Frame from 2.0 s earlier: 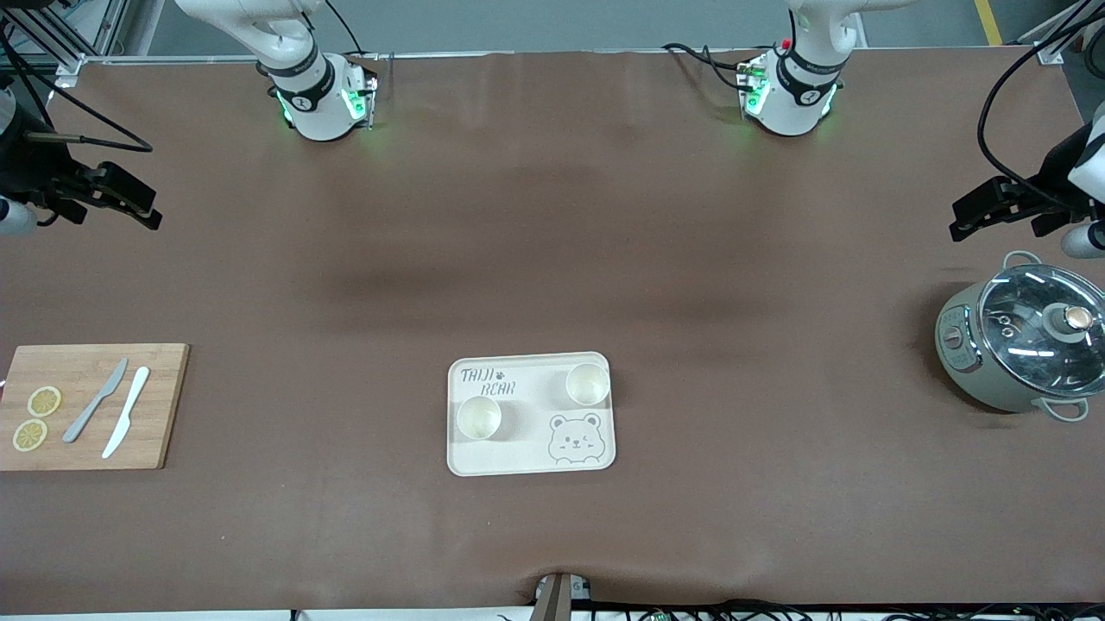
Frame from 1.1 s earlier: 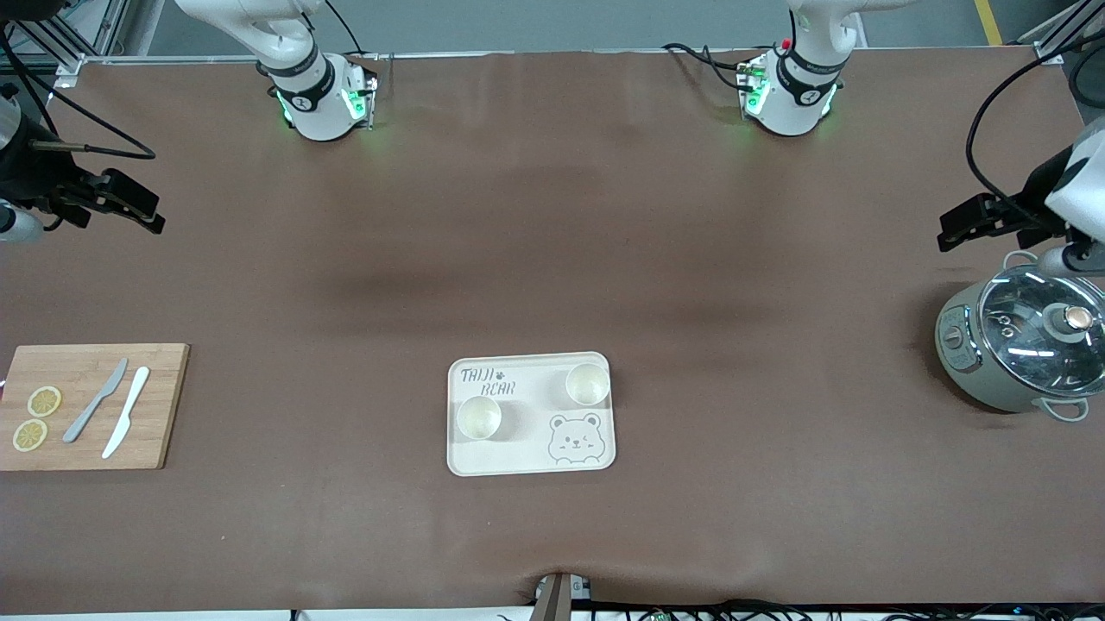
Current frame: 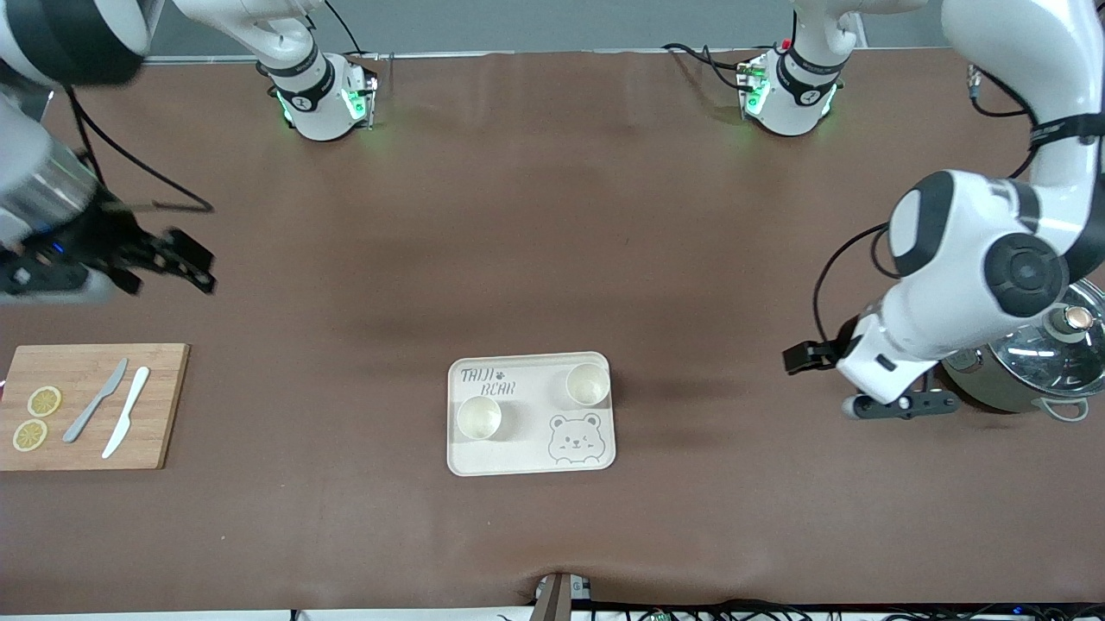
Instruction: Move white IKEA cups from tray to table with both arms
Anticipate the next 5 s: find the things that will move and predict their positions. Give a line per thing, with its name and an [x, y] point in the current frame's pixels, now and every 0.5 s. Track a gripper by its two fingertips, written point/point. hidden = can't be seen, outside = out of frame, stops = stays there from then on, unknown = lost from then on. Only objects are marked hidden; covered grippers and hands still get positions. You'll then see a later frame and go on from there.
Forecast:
white cup: [478, 417] [478, 417] [478, 417] [478, 417] [478, 417] [477, 417] [476, 415] [475, 414] [473, 412] [416, 404] [317, 400]
white cup: [587, 383] [587, 383] [587, 383] [587, 383] [587, 383] [589, 382] [592, 380] [595, 378] [653, 389] [732, 407] [788, 418]
robot's left gripper: [794, 368]/[851, 365] [720, 380]/[772, 370] [635, 367]/[685, 357] [595, 369]/[644, 363] [592, 378]/[637, 372] [594, 377]/[621, 374] [600, 375]/[601, 374] [608, 380]/[610, 380] [668, 393]/[670, 392] [748, 412]/[750, 412] [829, 425]/[831, 425]
robot's right gripper: [138, 285]/[206, 284] [290, 378]/[346, 382] [360, 409]/[412, 411] [403, 409]/[453, 411] [429, 413]/[476, 414] [441, 416]/[486, 417] [444, 418]/[484, 418] [464, 420]/[468, 420] [464, 421]/[466, 421] [426, 408]/[428, 408] [270, 404]/[272, 403]

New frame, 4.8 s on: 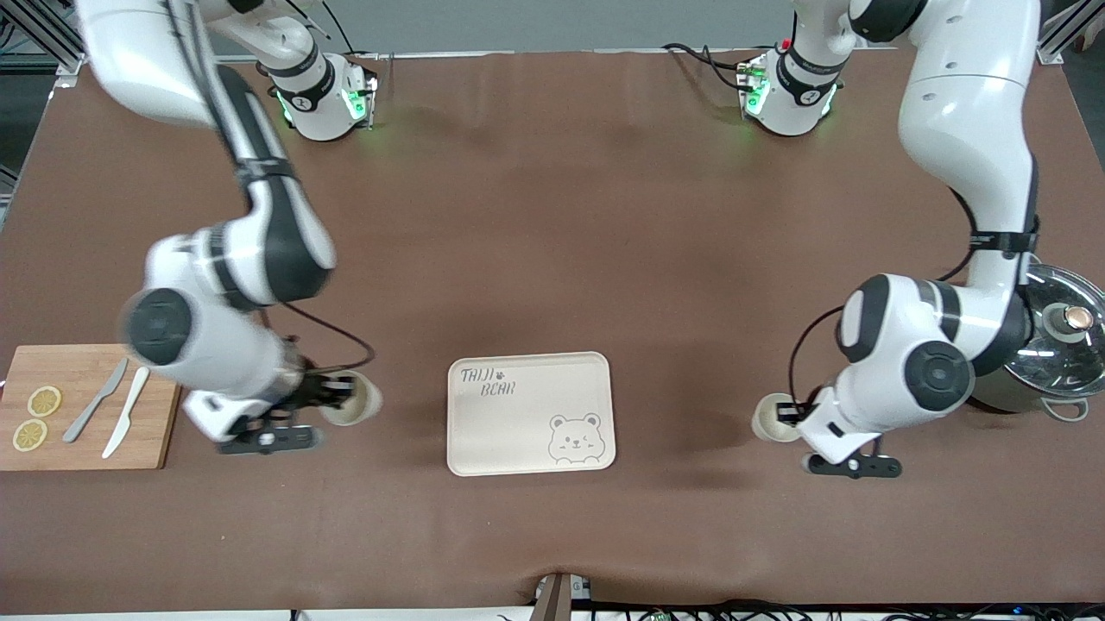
white cup: [351, 398] [277, 401] [217, 408] [226, 427] [235, 434] [244, 440] stops
white cup: [779, 417] [800, 419] [817, 421] stops
robot's left gripper: [794, 422]/[796, 422] [846, 423]/[848, 423] [830, 425]/[832, 425] [819, 428]/[844, 430] [820, 433]/[870, 437] [861, 414]/[918, 417] [918, 355]/[983, 354] [935, 294]/[1004, 287] [948, 249]/[1021, 241] [960, 216]/[1037, 208] [954, 210]/[1031, 203]
robot's right gripper: [338, 403]/[340, 403] [223, 406]/[225, 405] [206, 417]/[208, 417] [215, 439]/[217, 439] [232, 450]/[234, 449] [238, 454]/[240, 453] [226, 459]/[250, 451] [186, 443]/[233, 427] [99, 380]/[157, 370] [9, 206]/[80, 197] [71, 206]/[135, 204]

